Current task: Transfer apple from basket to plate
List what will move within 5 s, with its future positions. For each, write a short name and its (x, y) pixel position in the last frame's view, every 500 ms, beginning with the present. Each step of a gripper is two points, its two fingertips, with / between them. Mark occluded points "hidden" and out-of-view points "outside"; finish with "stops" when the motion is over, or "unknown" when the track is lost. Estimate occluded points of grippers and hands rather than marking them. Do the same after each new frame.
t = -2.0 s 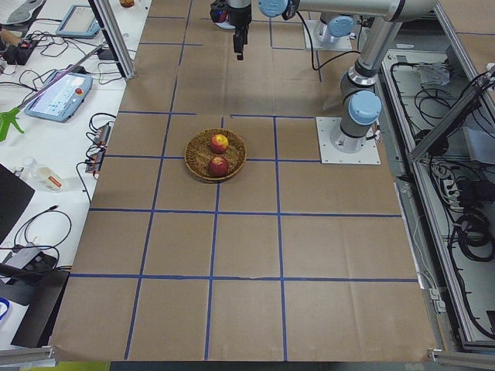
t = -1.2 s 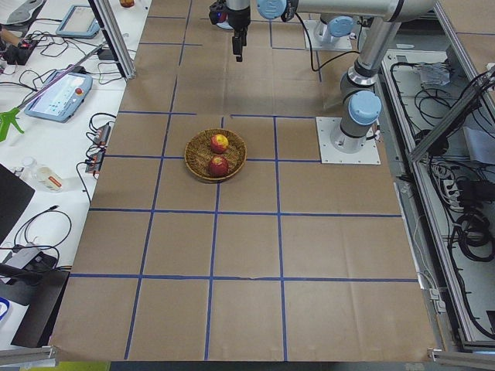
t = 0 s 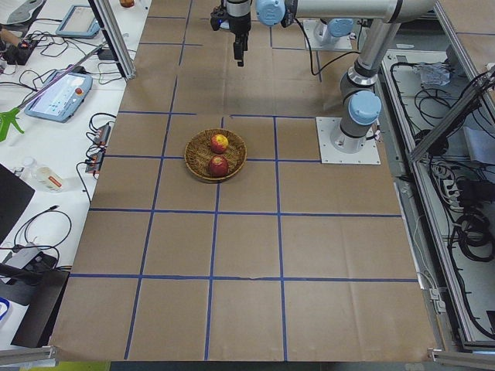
red-yellow apple: (220, 144) (220, 144) (220, 144) (220, 144) (220, 144) (219, 133) (218, 123) (219, 106) (221, 85) (223, 72) (222, 72)
robot's left gripper: (241, 66)/(245, 52) (234, 88)/(239, 73) (222, 123)/(229, 108) (217, 145)/(225, 129) (215, 151)/(223, 136) (216, 152)/(222, 140) (214, 139)/(219, 130) (219, 100)/(222, 92) (222, 81)/(224, 74) stops

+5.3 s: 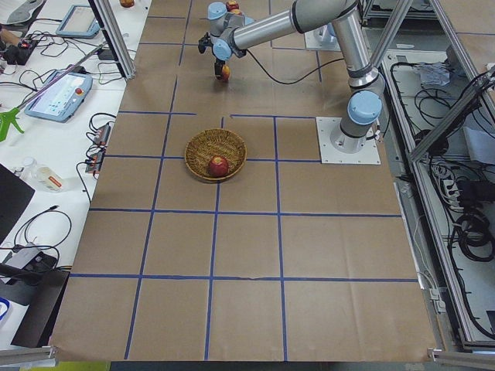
robot's left gripper: (220, 79)/(224, 68) (216, 62)/(220, 50) (221, 52)/(227, 38) (222, 56)/(229, 42) (222, 62)/(229, 47) (228, 66)/(235, 51) (227, 65)/(234, 50) stops
robot's right gripper: outside outside outside outside (236, 21)/(238, 10) (226, 51)/(229, 39) (220, 69)/(222, 58) (219, 76)/(221, 64) (221, 78)/(223, 66) (220, 76)/(221, 68) (219, 59)/(220, 52)

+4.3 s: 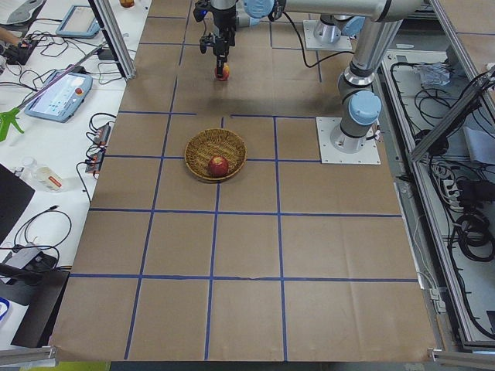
robot's right gripper: (221, 77)/(222, 68) (218, 69)/(219, 61) (222, 35)/(223, 27) (223, 4)/outside outside outside (232, 5)/outside (231, 5)/outside outside outside outside

